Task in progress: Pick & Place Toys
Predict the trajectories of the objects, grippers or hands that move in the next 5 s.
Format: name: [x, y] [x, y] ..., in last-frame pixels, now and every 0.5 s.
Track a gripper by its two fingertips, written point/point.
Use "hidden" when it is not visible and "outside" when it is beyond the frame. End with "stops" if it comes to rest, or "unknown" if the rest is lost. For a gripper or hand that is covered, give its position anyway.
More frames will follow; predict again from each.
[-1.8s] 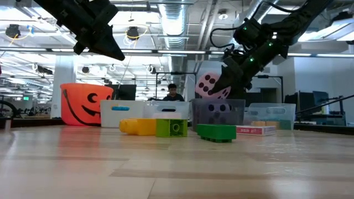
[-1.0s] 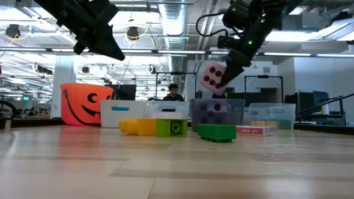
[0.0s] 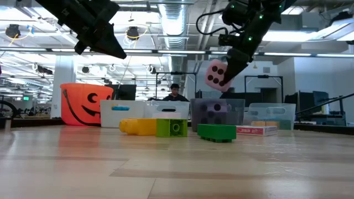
pink plush die: [220, 76] [211, 69] [210, 67] [214, 72] [217, 75] [223, 68] [223, 69] [220, 66] [217, 66] [216, 72] [216, 78]
robot's left gripper: [126, 57]/[126, 57] [173, 46]/[173, 46] [205, 45]/[205, 45] [215, 54]/[215, 54] [211, 64]/[211, 64] [210, 73]/[210, 73] [209, 47]/[209, 47] [214, 42]/[214, 42] [216, 39]/[216, 39] [221, 54]/[221, 54] [219, 58]/[219, 58]
robot's right gripper: [224, 82]/[229, 79] [215, 73]/[219, 76] [215, 74]/[219, 76] [214, 74]/[219, 76] [211, 71]/[216, 73] [208, 69]/[212, 70] [210, 70]/[214, 72] [207, 68]/[212, 70] [201, 61]/[205, 65] [202, 64]/[206, 67] [203, 64]/[207, 67]

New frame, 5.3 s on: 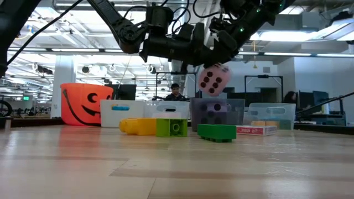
pink plush die: [215, 80] [220, 113] stops
yellow toy block: [139, 127] [139, 127] [139, 127] [139, 127] [139, 127] [139, 127] [139, 127] [139, 127] [140, 127] [141, 127] [152, 126]
lime green toy block: [171, 128] [171, 128] [171, 128] [171, 128] [171, 128] [171, 128] [171, 128] [172, 128] [174, 128] [175, 128] [183, 128]
robot's left gripper: [218, 60]/[218, 60] [218, 66]/[218, 66] [202, 51]/[202, 51] [178, 42]/[178, 42] [179, 31]/[179, 25] [166, 69]/[159, 67] [144, 98]/[128, 101] [152, 111]/[135, 118] [152, 123]/[134, 129] [143, 127]/[129, 125] [156, 93]/[152, 88]
robot's right gripper: [203, 64]/[207, 67] [201, 60]/[206, 63] [215, 53]/[218, 60] [262, 18]/[253, 39] [282, 48]/[269, 70] [261, 39]/[250, 63] [246, 57]/[241, 75] [242, 67]/[239, 82] stops

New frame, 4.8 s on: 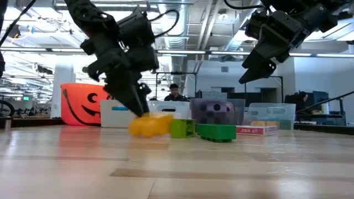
yellow toy block: [152, 125] [152, 127] [153, 128] [153, 128] [153, 128] [153, 128] [153, 128] [163, 64] [131, 75] [132, 93] [133, 104]
robot's left gripper: [148, 119]/[141, 115] [161, 71]/[159, 69] [158, 94]/[150, 90] [149, 104]/[135, 101] [154, 116]/[140, 115] [161, 132]/[148, 135] [160, 132]/[152, 134] [163, 71]/[167, 68] [128, 78]/[138, 79] [128, 82]/[141, 82] [70, 99]/[83, 94]
robot's right gripper: [242, 67]/[239, 82] [239, 63]/[236, 79] [239, 62]/[236, 78] [239, 62]/[236, 78] [235, 57]/[232, 74] [235, 58]/[233, 75] [235, 58]/[233, 75] [235, 57]/[232, 74] [227, 44]/[225, 64] [227, 43]/[225, 64] [226, 41]/[224, 62]

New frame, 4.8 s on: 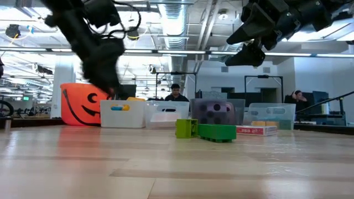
robot's left gripper: [115, 96]/[123, 91] [16, 96]/[34, 92] outside outside outside outside outside outside outside outside outside

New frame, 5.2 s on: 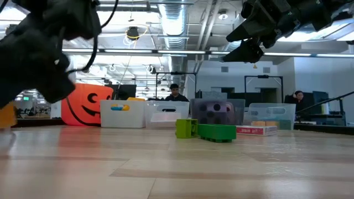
yellow toy block: [3, 114] [125, 97] [129, 97] [130, 99] [119, 108] stops
dark green toy block: [217, 133] [217, 133] [217, 133] [217, 133] [217, 133] [217, 133] [217, 133] [217, 133] [217, 133] [222, 133] [224, 133]
robot's left gripper: outside [129, 100]/[137, 89] [139, 79]/[146, 77] [131, 84]/[145, 80] [167, 67]/[173, 50] [163, 70]/[177, 60] [176, 92]/[195, 87] [166, 112]/[185, 109] [168, 126]/[188, 126] [179, 136]/[202, 137] [185, 136]/[192, 136]
robot's right gripper: [226, 40]/[223, 59] [225, 41]/[223, 60] [224, 42]/[223, 60] [224, 42]/[223, 60] [227, 48]/[227, 67] [223, 50]/[226, 65] [225, 55]/[229, 69] [226, 55]/[229, 70] [227, 58]/[230, 71] [227, 58]/[231, 72] [228, 60]/[233, 75]

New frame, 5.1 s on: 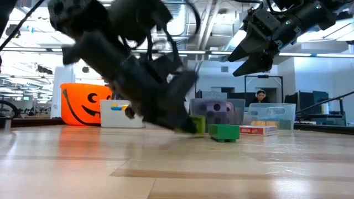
lime green toy block: [190, 124] [194, 57] [199, 39] [204, 21] [209, 2] [208, 6] [208, 10] [207, 14] [206, 16] [205, 17] [205, 19]
robot's left gripper: [188, 130]/[194, 130] [192, 65]/[196, 58] [191, 44]/[195, 36] [205, 21]/[206, 12] [209, 7]/outside [210, 6]/outside [211, 6]/outside [207, 20]/[208, 11] [205, 25]/[206, 16] stops
robot's right gripper: [228, 60]/[233, 75] [226, 39]/[223, 53] [230, 10]/[219, 24] [228, 7]/[216, 9] [221, 5]/[214, 7] [218, 2]/[213, 7] outside/[202, 1] [189, 16]/[188, 13] [194, 24]/[192, 18] [195, 28]/[194, 22] [197, 29]/[195, 26]

